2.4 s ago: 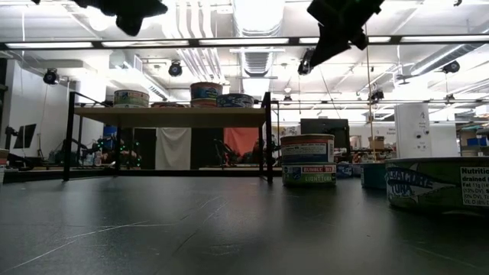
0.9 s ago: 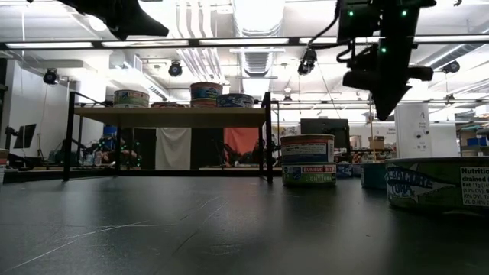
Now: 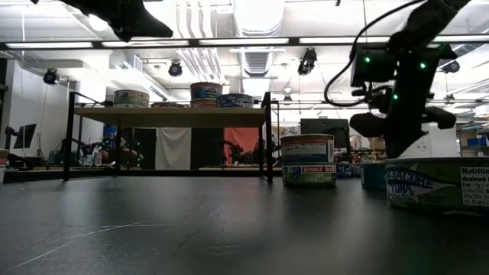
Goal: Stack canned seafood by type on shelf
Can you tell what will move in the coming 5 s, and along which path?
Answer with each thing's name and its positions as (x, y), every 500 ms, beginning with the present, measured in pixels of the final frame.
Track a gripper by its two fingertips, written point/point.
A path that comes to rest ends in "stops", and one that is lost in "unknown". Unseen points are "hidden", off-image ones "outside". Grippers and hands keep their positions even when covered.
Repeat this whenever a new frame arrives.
left gripper: (173, 34)/(170, 31) (174, 26)/(171, 23) (175, 10)/(172, 6) (173, 3)/(170, 1) outside outside outside outside outside outside outside
right gripper: (389, 162)/(393, 161) (392, 168)/(397, 167) (410, 168)/(416, 167) (460, 169)/(466, 168) (487, 168)/(487, 167) outside outside outside outside outside outside

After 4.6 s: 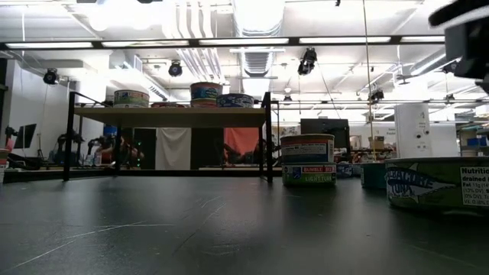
green tuna can with fish logo: (448, 186) (448, 186) (448, 186) (446, 185) (443, 185) (424, 183) (382, 180) (374, 180) stops
blue solid white albacore can: hidden hidden hidden hidden hidden hidden (487, 179) (487, 179) (484, 184) (466, 188) (466, 188)

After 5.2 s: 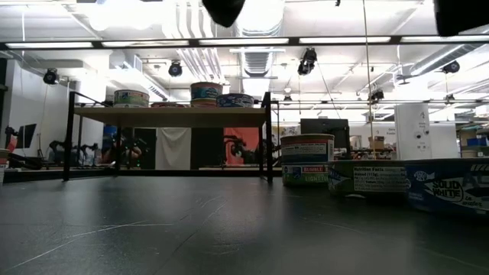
blue solid white albacore can: (466, 188) (466, 188) (466, 188) (465, 188) (461, 187) (457, 184) (459, 180) (458, 146) (381, 49) (285, 31) (255, 26)
right gripper: outside outside outside outside outside outside (481, 139)/(487, 195) (465, 115)/(478, 164) (386, 22)/(395, 59) (291, 11)/(298, 39) (263, 8)/(270, 36)

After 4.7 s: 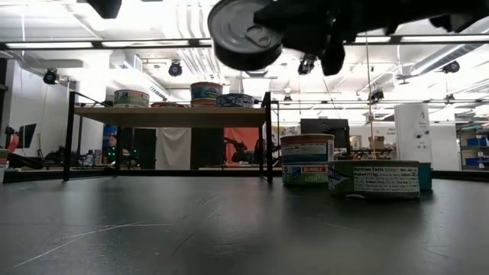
blue solid white albacore can: (246, 32) (261, 22) (271, 18) (272, 24) (272, 14) (273, 4) (264, 0) (261, 0) (261, 0) (252, 7) hidden
left gripper: outside outside outside (202, 0)/(191, 0) (215, 5)/(206, 0) (228, 10)/(222, 0) (243, 0)/(240, 0) (243, 0)/(243, 0) (241, 0)/(241, 0) (233, 8)/(232, 0) (212, 5)/(209, 0)
right gripper: (254, 17)/(260, 41) (270, 2)/(277, 32) (280, 0)/(286, 27) (280, 3)/(286, 32) (281, 2)/(287, 19) (282, 1)/(288, 5) (275, 0)/(281, 0) (273, 0)/(279, 0) (273, 0)/(279, 0) (273, 0)/(277, 0) outside

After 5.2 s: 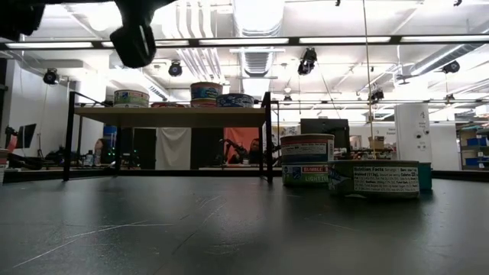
blue solid white albacore can: hidden hidden hidden hidden (225, 0) hidden (250, 5) (249, 32) (247, 59) (245, 68) (243, 72)
left gripper: (200, 0)/(197, 0) (197, 0)/(194, 0) (198, 0)/(194, 0) (212, 0)/(208, 0) (217, 0)/(214, 0) (211, 2)/(206, 0) (204, 11)/(194, 1) (189, 21)/(177, 5) (174, 31)/(160, 8) (178, 30)/(158, 7) outside
right gripper: outside outside outside outside outside outside (259, 4)/(259, 6) (256, 23)/(252, 33) (252, 41)/(246, 61) (250, 51)/(245, 70) (250, 55)/(244, 74)

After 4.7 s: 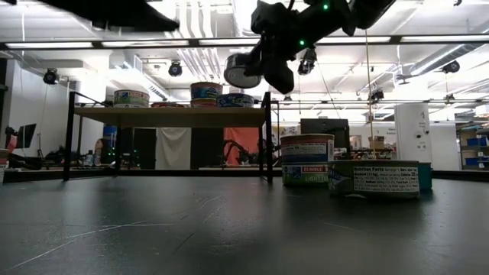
blue solid white albacore can: (243, 71) (244, 73) (252, 73) (260, 73) (264, 76) (265, 81) (267, 84) (269, 86) (271, 80) (263, 67) (246, 60)
right gripper: (249, 54)/(244, 73) (250, 56)/(244, 75) (257, 56)/(252, 75) (265, 57)/(259, 75) (268, 60)/(261, 78) (269, 64)/(262, 82) (271, 67)/(265, 85) (274, 68)/(268, 87) (276, 62)/(270, 81) (268, 48)/(262, 67) (251, 42)/(246, 62)

